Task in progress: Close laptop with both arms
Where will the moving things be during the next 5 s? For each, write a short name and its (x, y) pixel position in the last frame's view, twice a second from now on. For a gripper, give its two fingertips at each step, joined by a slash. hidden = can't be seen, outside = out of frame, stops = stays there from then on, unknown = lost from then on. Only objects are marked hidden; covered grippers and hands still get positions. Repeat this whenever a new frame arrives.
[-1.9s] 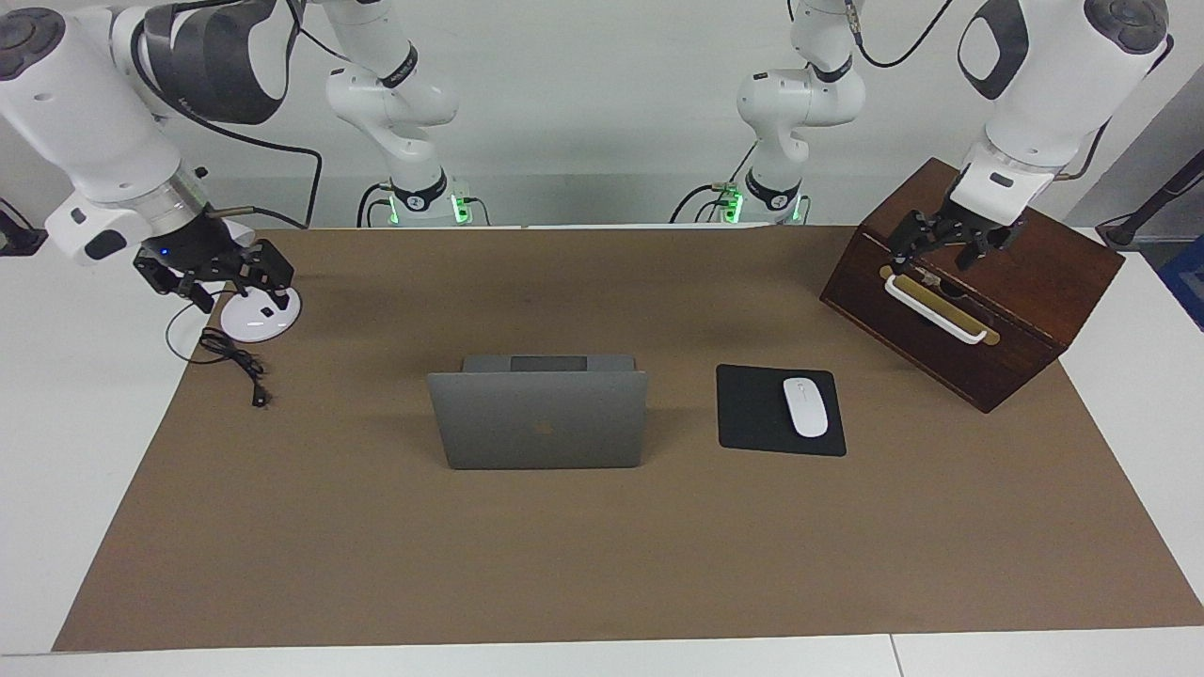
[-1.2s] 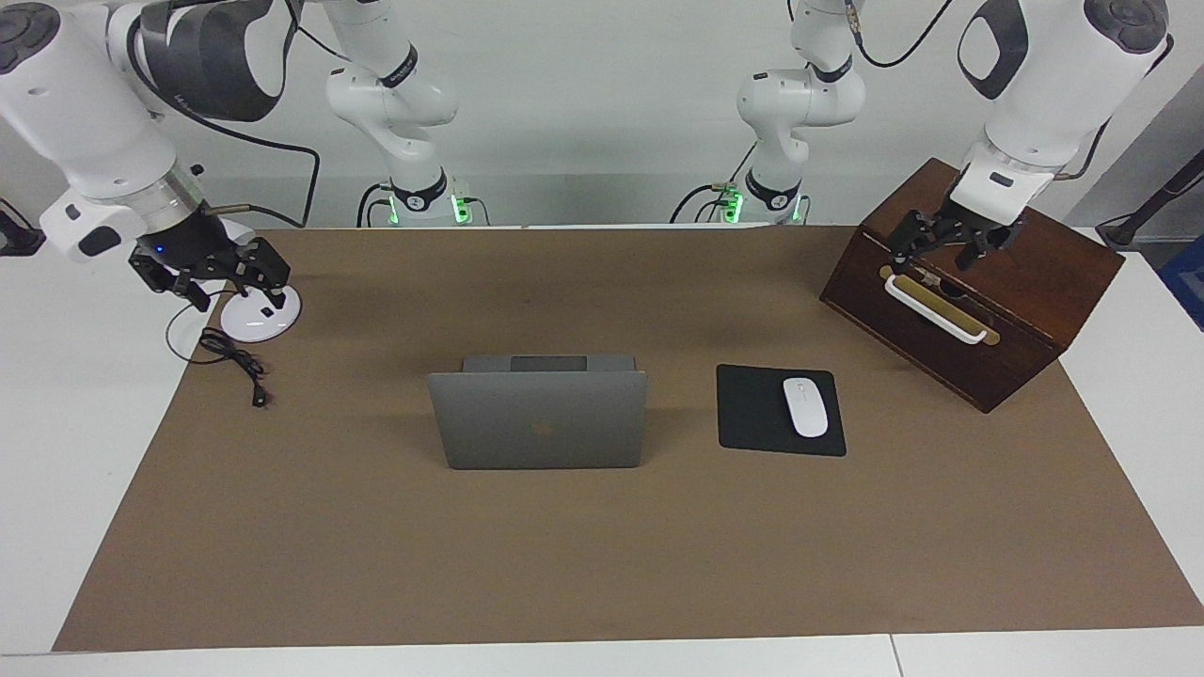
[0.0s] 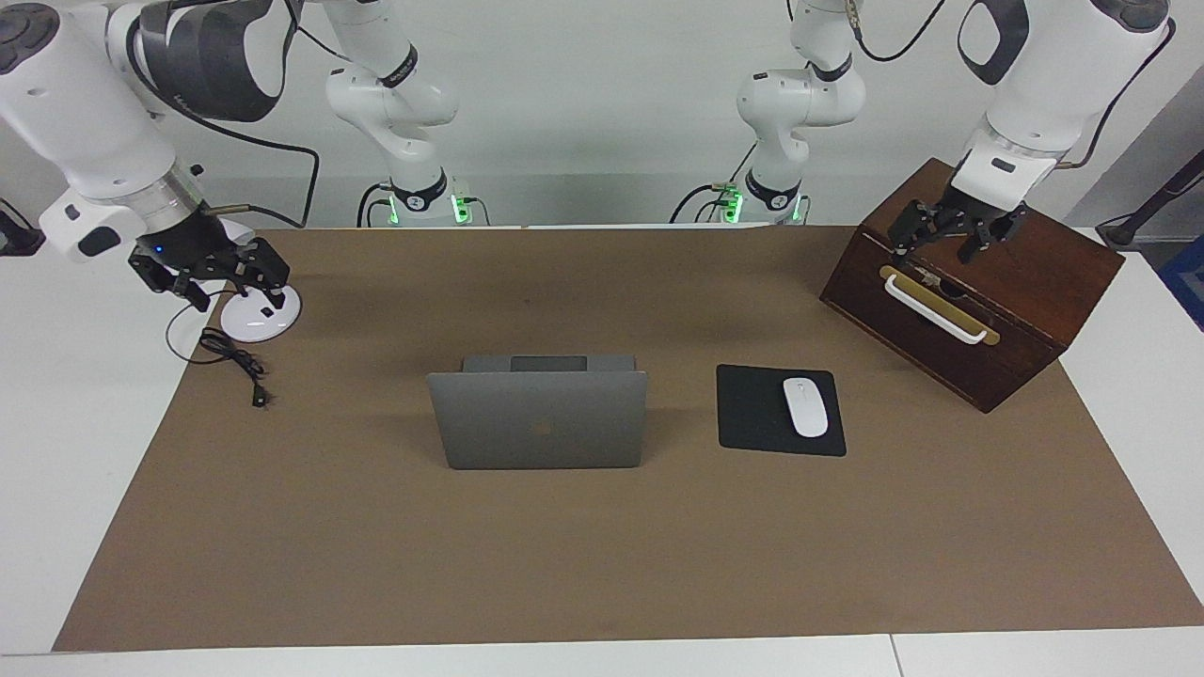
robot's left gripper: (902, 262)/(962, 257) (913, 267)/(942, 264) (930, 269)/(931, 269) (910, 291)/(911, 291) (835, 307)/(835, 307) (753, 299)/(754, 299) (703, 293)/(704, 293) (663, 304)/(664, 305) (639, 322)/(639, 322) (625, 338)/(626, 338) (621, 350)/(621, 351)
robot's right gripper: (208, 307)/(278, 304) (207, 307)/(277, 304) (202, 313)/(273, 311) (197, 338)/(264, 337) (232, 359)/(257, 359) (299, 390)/(300, 390) (382, 433)/(383, 433) (489, 430)/(489, 430) (533, 417)/(534, 417) (520, 418)/(521, 418) (513, 416)/(514, 416)

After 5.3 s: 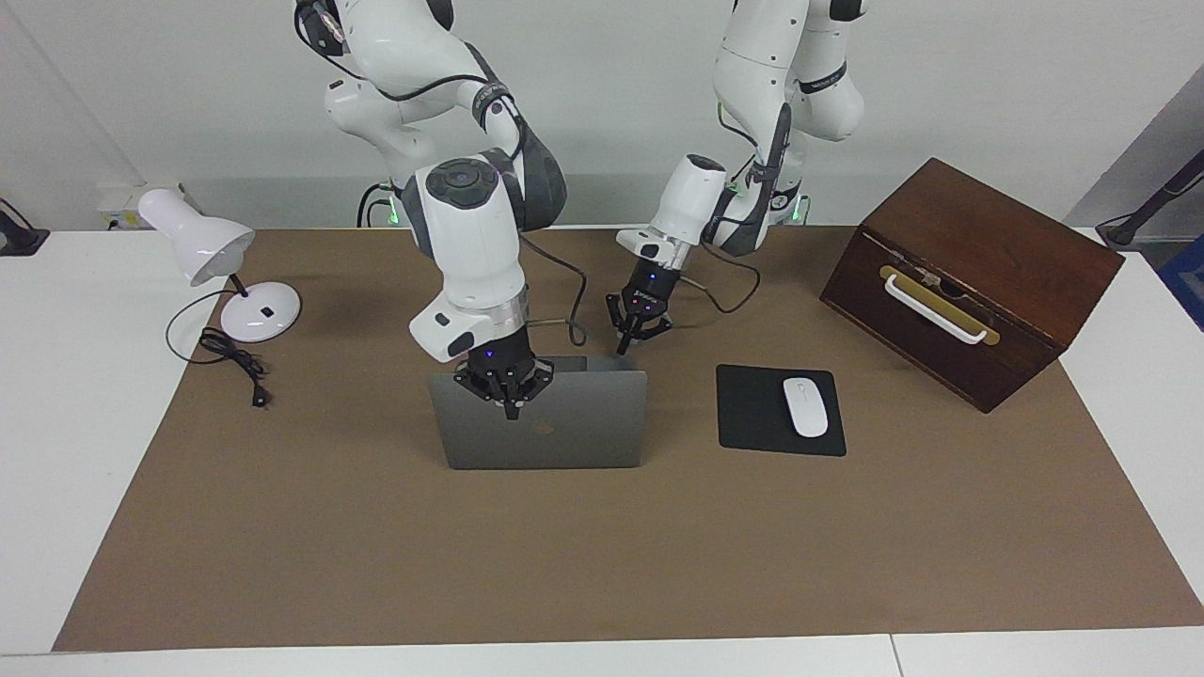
robot's right gripper: (512, 416)/(513, 416) (511, 416)/(512, 416) (502, 392)/(502, 392) (495, 385)/(496, 385) (500, 396)/(500, 396) (503, 404)/(503, 404) (505, 409)/(505, 409) (504, 408)/(505, 408) (468, 390)/(468, 390) (352, 375)/(353, 375) (250, 359)/(254, 358)

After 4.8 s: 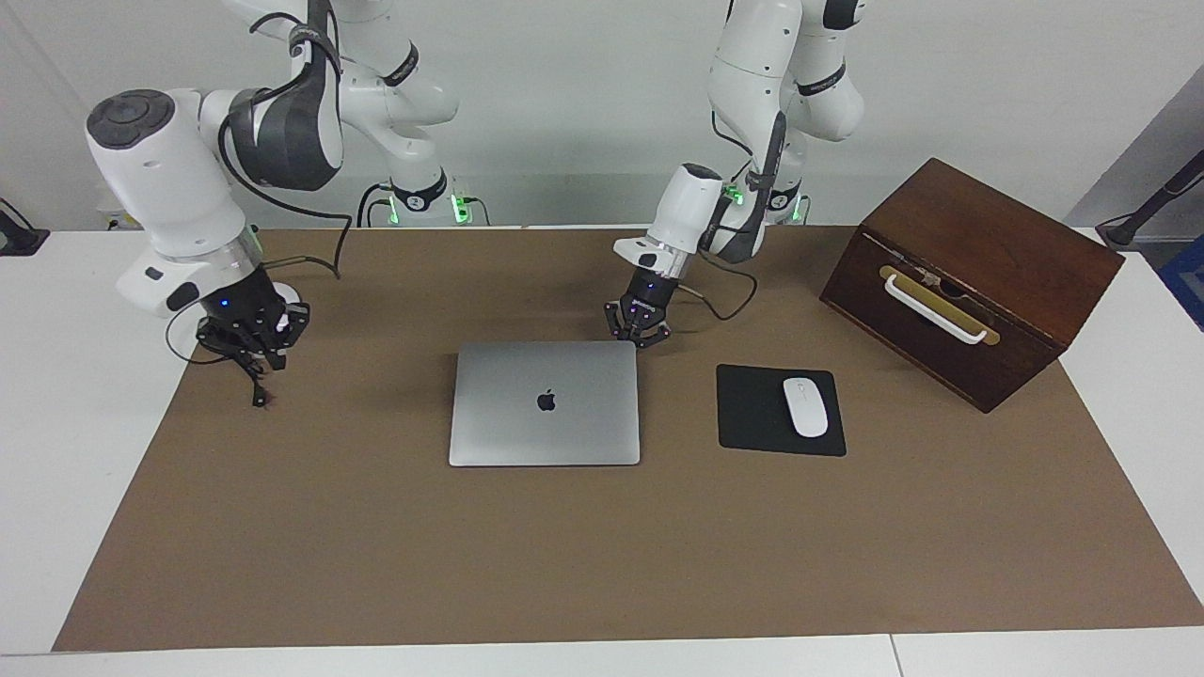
robot's left gripper: (619, 363)/(619, 363) (619, 356)/(619, 356) (621, 331)/(621, 331) (640, 288)/(640, 288) (692, 253)/(692, 253) (764, 243)/(765, 243) (830, 248)/(855, 247) (873, 249)/(928, 241) (893, 249)/(948, 240) (885, 269)/(939, 260) (884, 267)/(939, 260)
robot's right gripper: (281, 365)/(281, 365) (215, 344)/(253, 340) (212, 299)/(284, 293) (220, 235)/(290, 230) (222, 229)/(291, 226) (224, 240)/(293, 237) stops

